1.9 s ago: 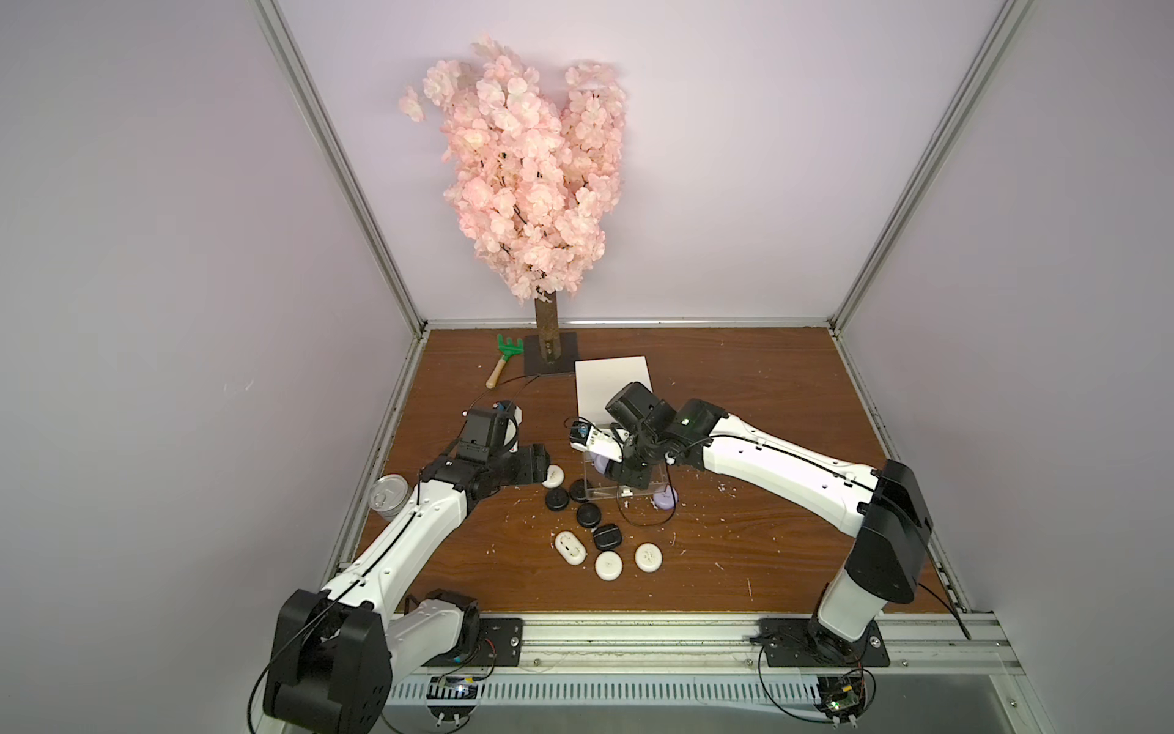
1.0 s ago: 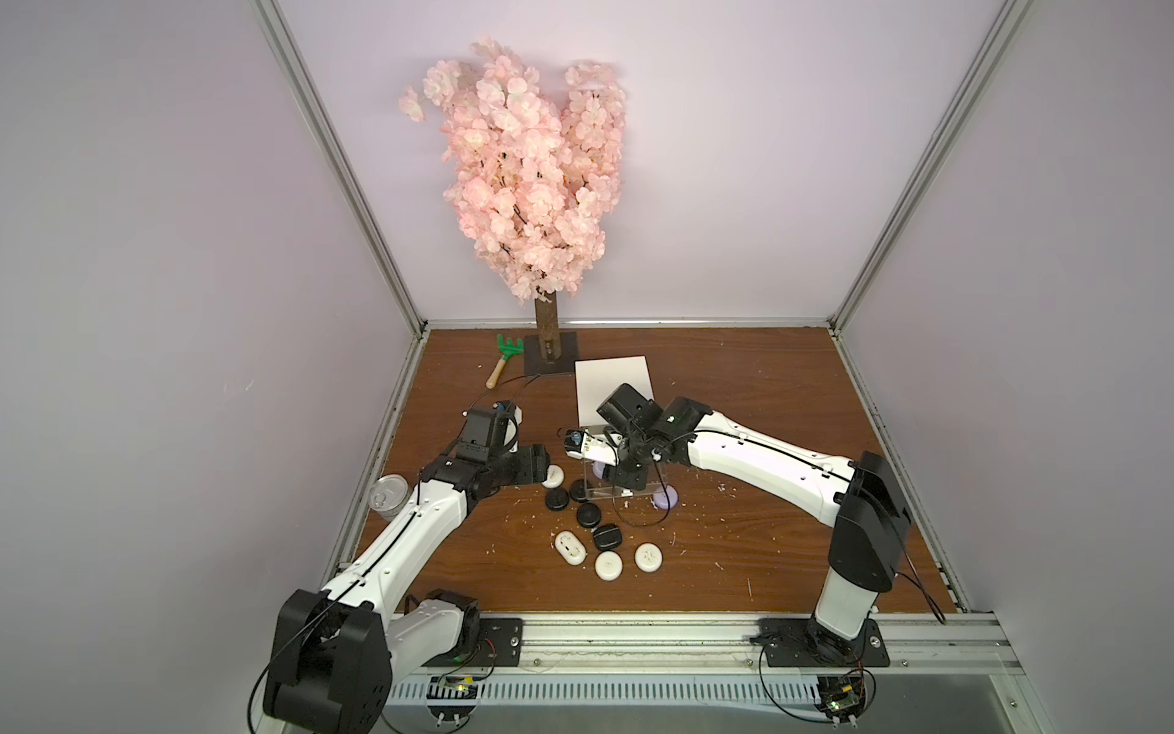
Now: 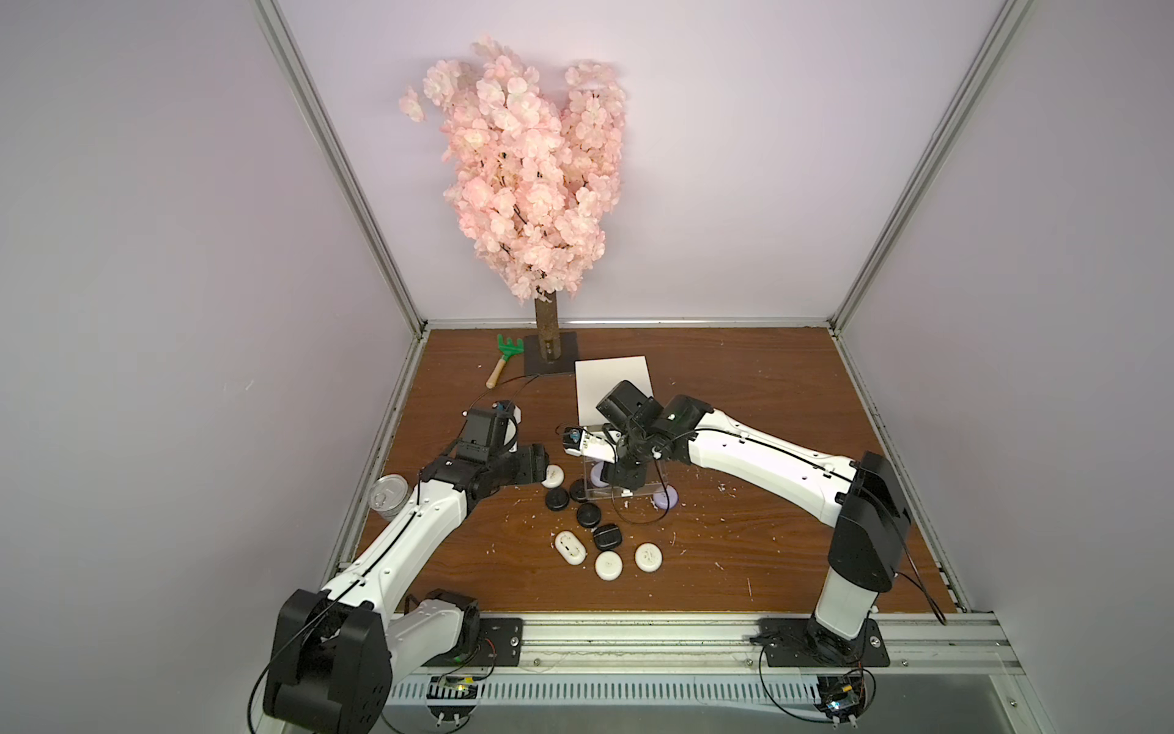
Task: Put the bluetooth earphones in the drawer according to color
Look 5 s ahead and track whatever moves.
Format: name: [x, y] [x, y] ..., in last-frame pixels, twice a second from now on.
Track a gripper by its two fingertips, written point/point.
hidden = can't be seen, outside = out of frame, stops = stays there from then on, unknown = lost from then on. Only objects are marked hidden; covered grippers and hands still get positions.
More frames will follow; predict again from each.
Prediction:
robot's right gripper: [605, 478]/[610, 449] [629, 422]/[652, 394] [709, 466]/[740, 465] [680, 479]/[707, 487] [666, 488]/[695, 499] [657, 486]/[688, 497] [659, 487]/[690, 495] [666, 488]/[699, 492] [680, 488]/[715, 490] [676, 495]/[711, 495] [672, 502]/[706, 502]

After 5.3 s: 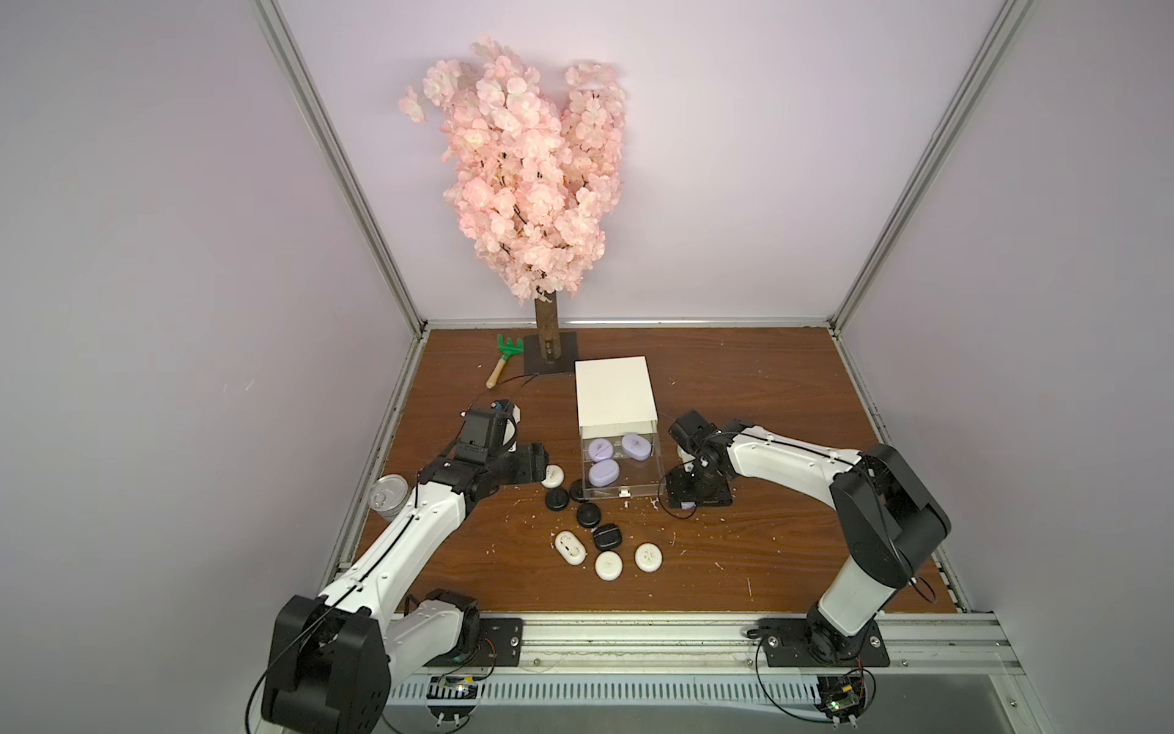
robot's right gripper: [671, 504]/[704, 503] [681, 499]/[706, 498] [684, 499]/[707, 497] [705, 459]/[730, 456] [655, 421]/[676, 404] [624, 459]/[636, 435] [631, 476]/[638, 450] [634, 476]/[640, 450] [635, 479]/[641, 453] [634, 480]/[640, 448] [632, 453]/[644, 421]

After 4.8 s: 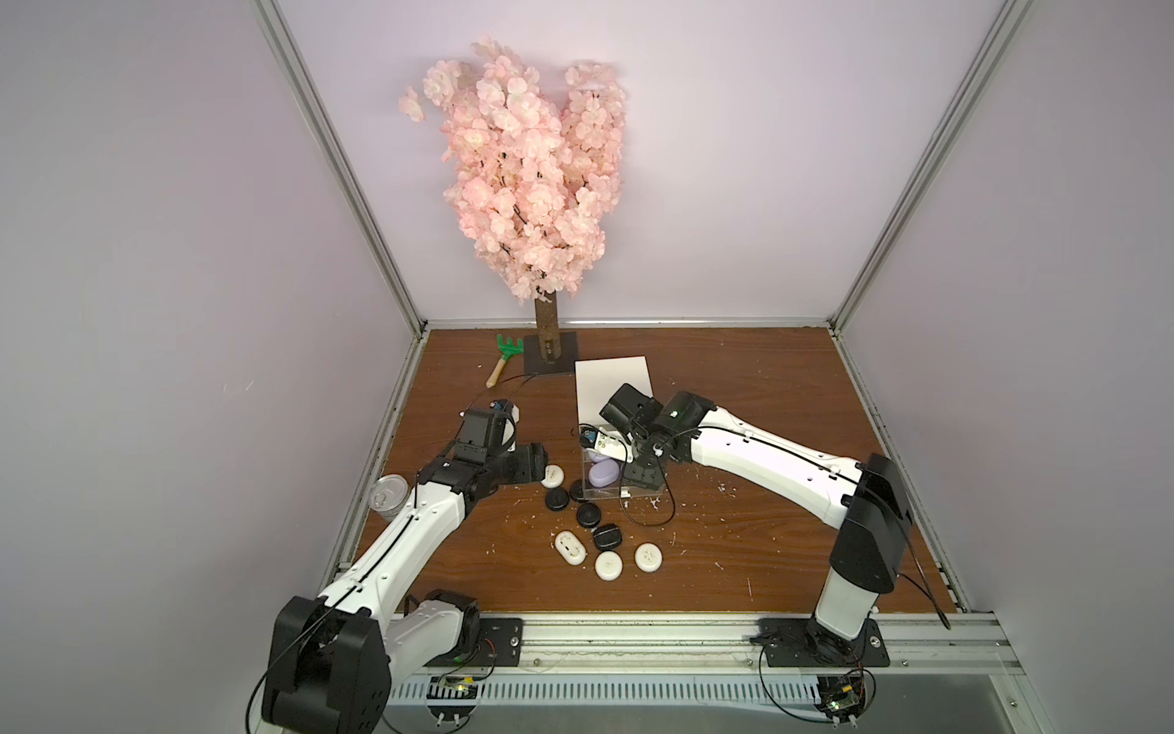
purple oval earphone case: [605, 473] [605, 473] [605, 473] [605, 473] [605, 473] [605, 473] [605, 473] [605, 473] [608, 468] [609, 459] [607, 431]
purple round earphone case: hidden [633, 472] [633, 472] [633, 472] [633, 472] [633, 472] [633, 472] [633, 472] [635, 464] [637, 453] [633, 426]
clear plastic drawer: [622, 464] [622, 464] [622, 464] [622, 464] [622, 464] [622, 464] [622, 464] [622, 464] [623, 459] [624, 450] [622, 428]
robot's left gripper: [510, 461]/[546, 457] [512, 453]/[547, 450] [535, 397]/[568, 391] [553, 403]/[582, 395] [561, 404]/[586, 397] [572, 404]/[594, 399] [574, 406]/[595, 400] stops
robot's right gripper: [634, 475]/[641, 442] [676, 413]/[682, 408] [686, 477]/[686, 476] [666, 501]/[667, 501] [649, 520]/[650, 520] [645, 518]/[645, 518] [647, 511]/[647, 510] [647, 498]/[648, 498] [639, 494]/[640, 494] [642, 476]/[643, 476] [637, 443]/[638, 443]

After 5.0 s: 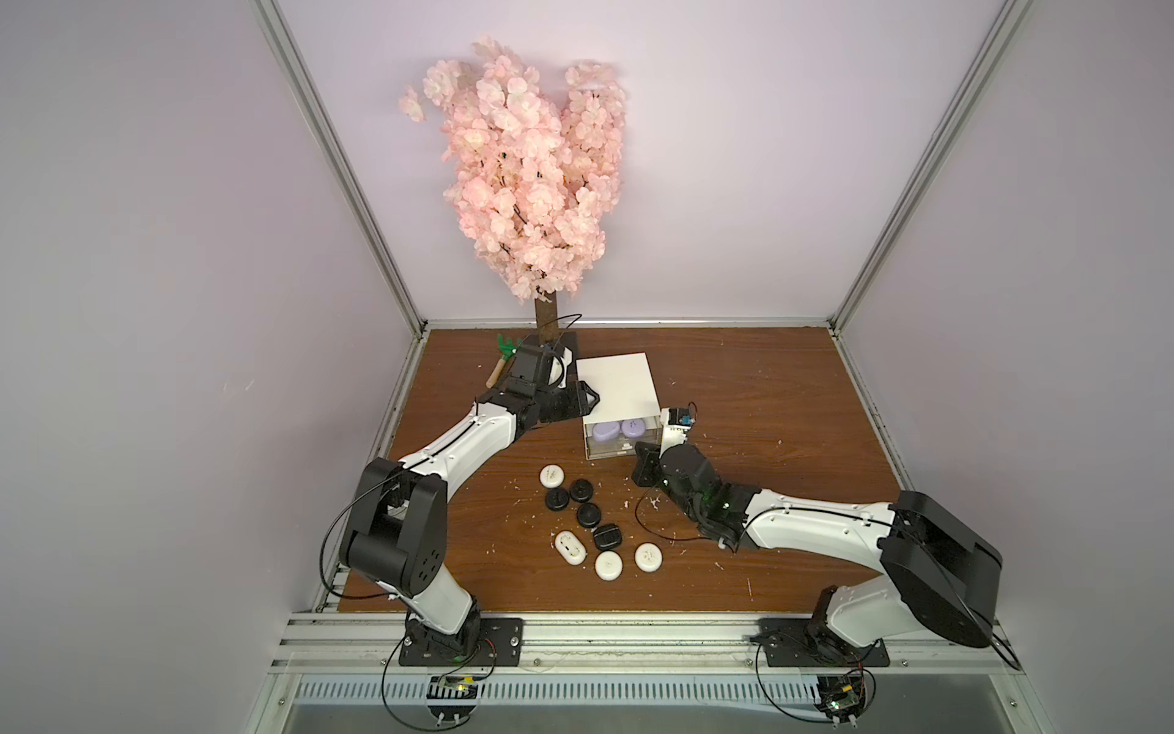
robot's right gripper: [637, 443]/[638, 443] [636, 432]/[637, 432] [636, 430]/[636, 430] [642, 469]/[648, 477] [633, 454]/[633, 462] [632, 443]/[631, 451] [634, 435]/[633, 442] stops

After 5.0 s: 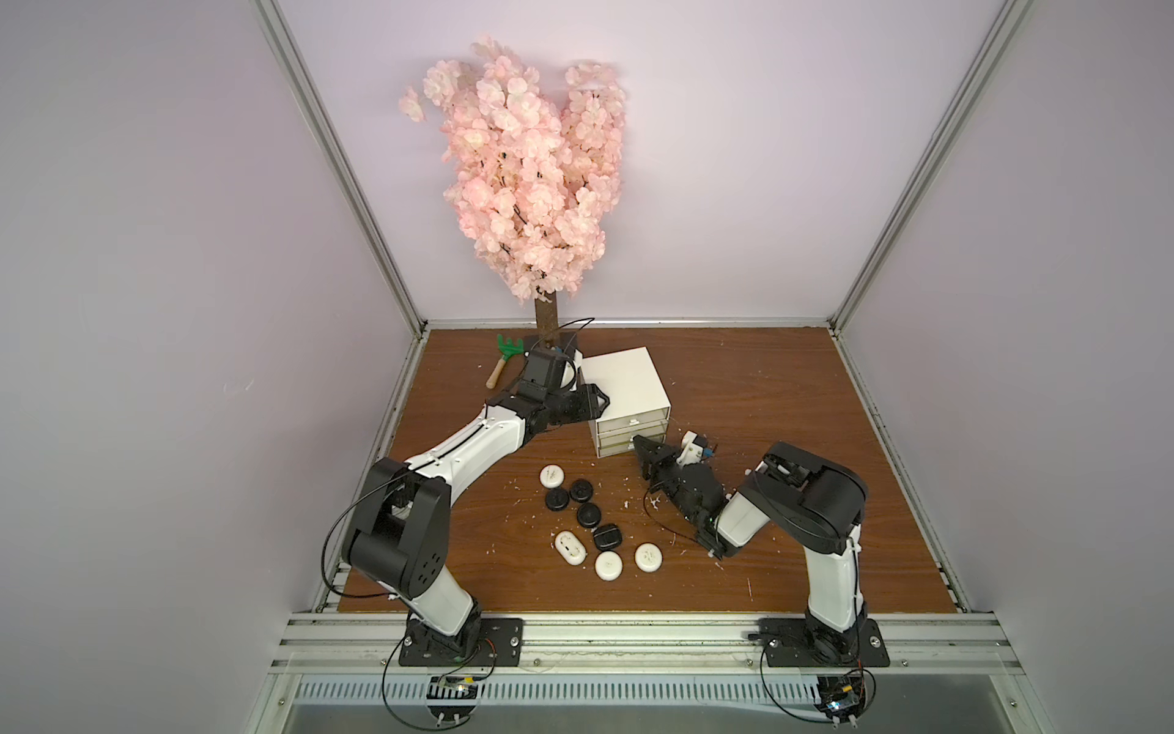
clear plastic drawer: [629, 422] [633, 439] [642, 450] [647, 456] [648, 461] [650, 466] stops
robot's left gripper: [591, 405]/[610, 402] [591, 406]/[610, 401] [595, 404]/[613, 400] [595, 404]/[613, 400] [596, 404]/[614, 399] [597, 402]/[615, 397] [597, 402]/[615, 397] [595, 401]/[616, 396] [586, 401]/[614, 395] [553, 408]/[586, 406] [530, 481]/[564, 482]
robot's right gripper: [636, 437]/[636, 439] [642, 460]/[642, 462] [654, 486]/[654, 488] [652, 481]/[652, 483] [659, 486]/[659, 488] [659, 498]/[659, 500] [660, 496]/[661, 502] [666, 492]/[667, 504] [673, 494]/[675, 507] [694, 494]/[698, 506] [718, 476]/[731, 487]

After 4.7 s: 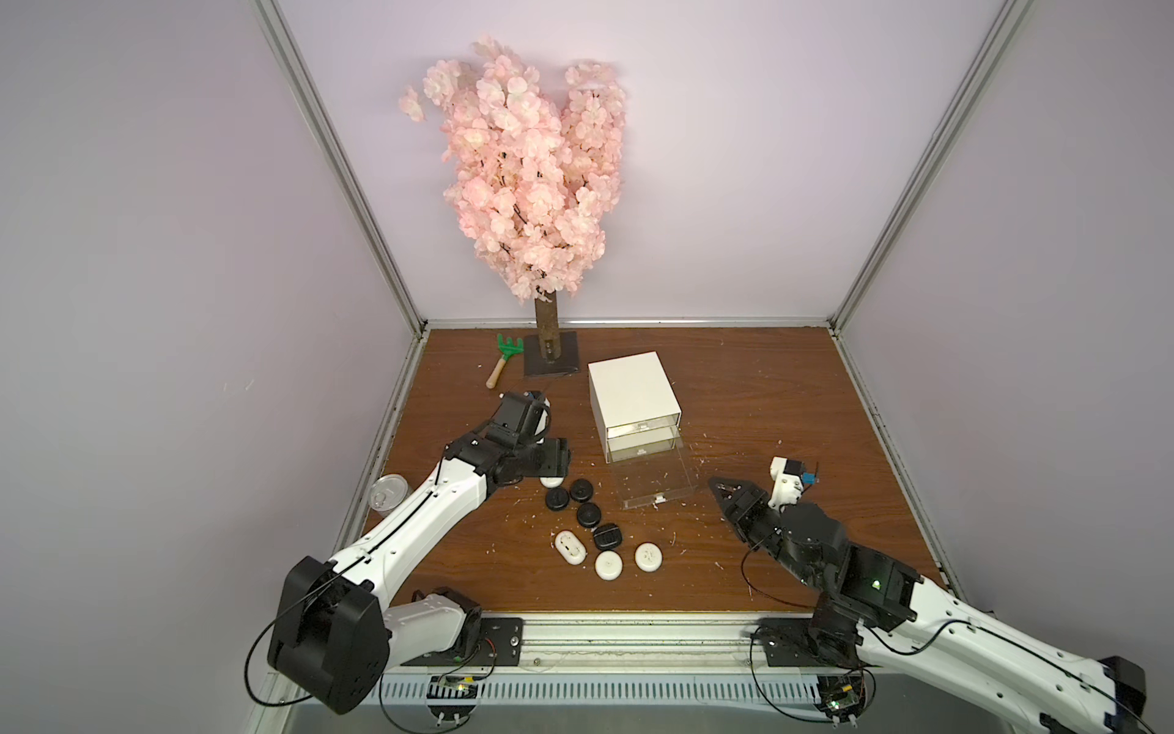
robot's left gripper: [535, 456]/[569, 457] [533, 486]/[567, 487] [532, 495]/[567, 498] [532, 500]/[566, 504] [537, 503]/[569, 508] [543, 501]/[566, 505] [546, 486]/[569, 489] [592, 458]/[614, 465] [627, 449]/[646, 463] [649, 451]/[664, 468] [654, 449]/[668, 466]
robot's right gripper: [707, 481]/[715, 493] [731, 475]/[745, 486] [736, 475]/[752, 485] [734, 476]/[750, 486] [735, 475]/[752, 486] [736, 475]/[752, 485] [735, 475]/[752, 486] [736, 472]/[753, 482] [739, 472]/[756, 482] stops

